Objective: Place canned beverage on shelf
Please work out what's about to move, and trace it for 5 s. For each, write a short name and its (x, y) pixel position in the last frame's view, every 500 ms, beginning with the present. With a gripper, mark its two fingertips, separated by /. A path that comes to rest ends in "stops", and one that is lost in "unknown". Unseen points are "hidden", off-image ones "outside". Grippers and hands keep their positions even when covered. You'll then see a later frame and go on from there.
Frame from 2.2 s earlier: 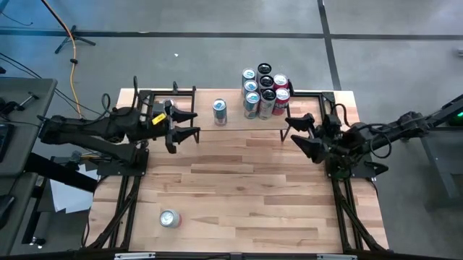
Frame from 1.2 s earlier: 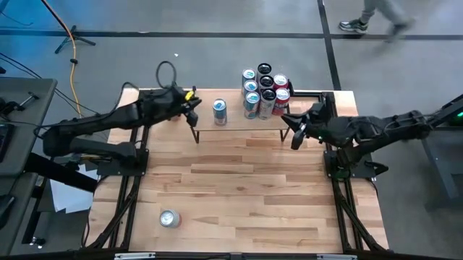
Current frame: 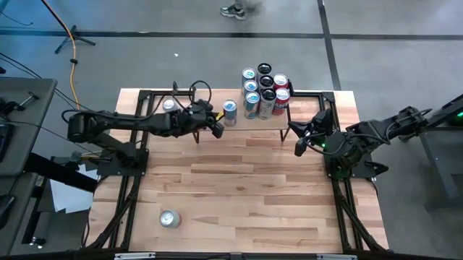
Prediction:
blue and silver can: (230, 113) (237, 115) (239, 116) (240, 116) (241, 116) (244, 116) (247, 116) (252, 117) stops
robot's left gripper: (221, 115)/(221, 115) (229, 118)/(229, 118) (231, 119)/(231, 119) (229, 124)/(229, 124) (231, 121)/(231, 121) (233, 117)/(233, 117) (238, 122)/(238, 122) (243, 120)/(243, 120) (240, 121)/(240, 121) (213, 114)/(213, 114) (203, 114)/(203, 114)
robot's right gripper: (288, 123)/(288, 123) (285, 126)/(285, 126) (280, 130)/(280, 130) (280, 126)/(280, 126) (280, 125)/(280, 125) (280, 125)/(280, 125) (280, 124)/(280, 124) (280, 123)/(280, 123) (278, 127)/(278, 127) (271, 121)/(271, 121) (261, 122)/(261, 122)

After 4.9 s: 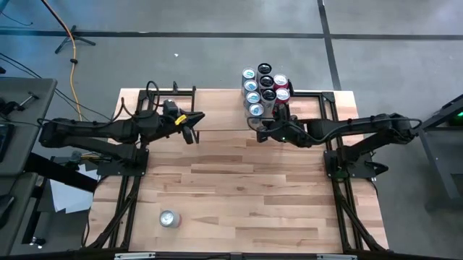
robot's left gripper: (203, 114)/(203, 114) (203, 115)/(203, 115) (204, 117)/(204, 117) (227, 127)/(227, 127) (241, 122)/(241, 122) (241, 120)/(241, 120) (244, 122)/(244, 122) (242, 116)/(242, 116) (242, 116)/(242, 116) (241, 116)/(241, 116) (239, 127)/(239, 127)

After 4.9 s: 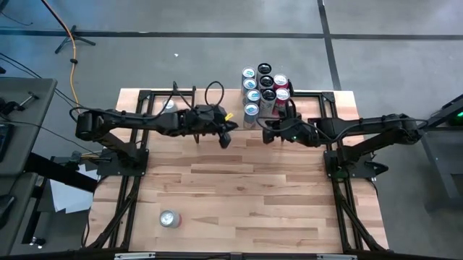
robot's left gripper: (236, 125)/(236, 125) (244, 127)/(244, 127) (246, 125)/(246, 125) (242, 127)/(242, 127) (205, 138)/(205, 138) (190, 136)/(190, 137) (185, 125)/(187, 138) (179, 109)/(186, 124) (152, 91)/(168, 98) (158, 98)/(174, 103) (160, 104)/(175, 109)
robot's right gripper: (266, 121)/(266, 121) (265, 123)/(265, 123) (264, 123)/(264, 123) (264, 124)/(264, 124) (260, 127)/(260, 127) (247, 133)/(247, 132) (246, 140)/(248, 125) (246, 141)/(249, 126) (246, 143)/(250, 129) (247, 143)/(251, 131) (248, 145)/(253, 132)

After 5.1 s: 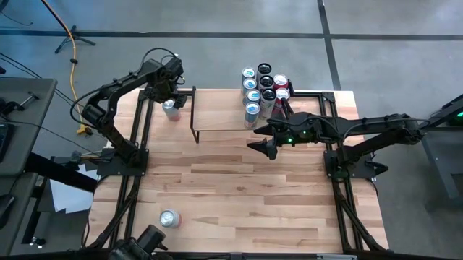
silver and pink can: (171, 110) (171, 110) (172, 110) (173, 110) (176, 109) (187, 99) (198, 90) (207, 85) (205, 99) (203, 113) (203, 116)
robot's left gripper: (160, 104)/(175, 109) (161, 103)/(177, 107) (161, 111)/(177, 114) (166, 108)/(181, 111) (167, 109)/(177, 111) (159, 87)/(170, 90) (172, 74)/(182, 79) (199, 83)/(206, 92) (202, 100)/(208, 109) (197, 109)/(203, 119) (200, 108)/(207, 119)

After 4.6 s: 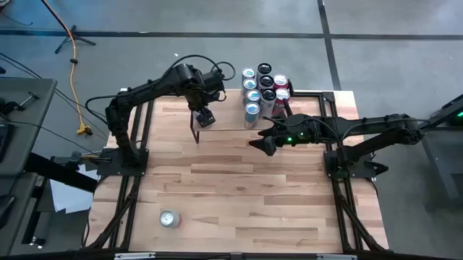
silver and pink can: (203, 116) (203, 116) (204, 115) (205, 115) (205, 115) (205, 115) (205, 115) (205, 115) (206, 115) (207, 108) (211, 98)
robot's left gripper: (198, 109)/(204, 119) (200, 107)/(207, 118) (200, 104)/(208, 119) (200, 103)/(208, 119) (205, 85)/(214, 103) (189, 81)/(200, 97) (189, 100)/(196, 117) (201, 102)/(206, 119) (202, 104)/(208, 118) (204, 102)/(210, 109) (206, 96)/(216, 99)

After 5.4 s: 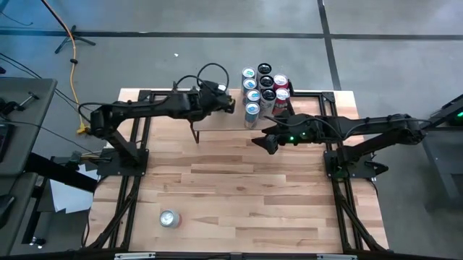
silver and pink can: (221, 98) (223, 99) (224, 100) (225, 100) (225, 100) (225, 100) (225, 100) (226, 100) (230, 100) (233, 99) (235, 97)
robot's left gripper: (214, 93)/(225, 96) (220, 97)/(231, 100) (218, 93)/(230, 97) (216, 93)/(233, 98) (205, 84)/(219, 99) (208, 95)/(214, 111) (224, 89)/(225, 105) (225, 92)/(227, 102) (227, 91)/(233, 99) (229, 88)/(237, 95) (230, 88)/(239, 96)

